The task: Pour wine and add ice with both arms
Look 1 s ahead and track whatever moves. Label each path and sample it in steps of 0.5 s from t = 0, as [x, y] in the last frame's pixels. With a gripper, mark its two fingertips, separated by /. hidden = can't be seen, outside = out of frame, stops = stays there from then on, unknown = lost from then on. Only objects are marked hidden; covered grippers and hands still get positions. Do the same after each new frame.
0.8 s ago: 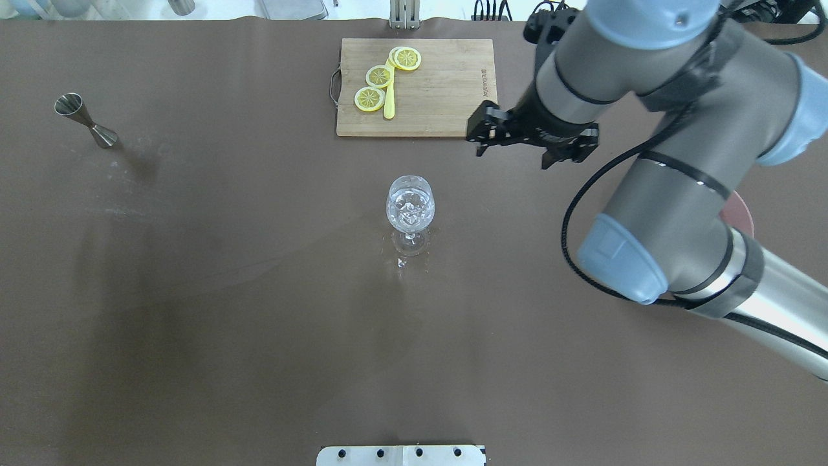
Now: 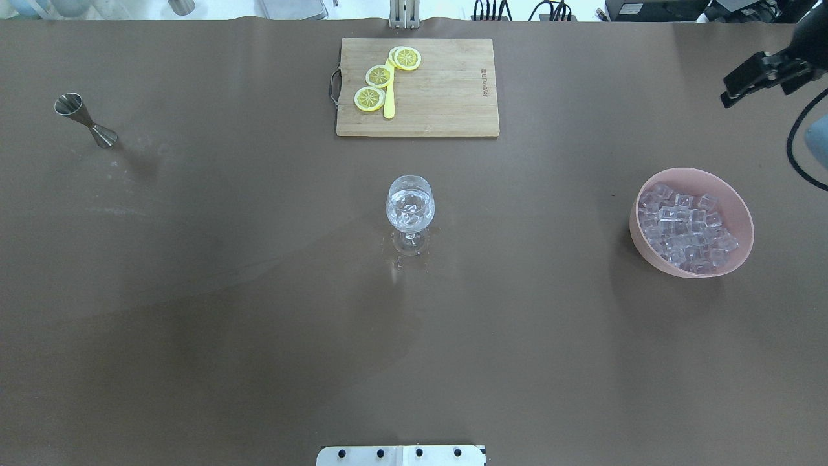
robot's right gripper: [731, 102]/[787, 89] outside outside

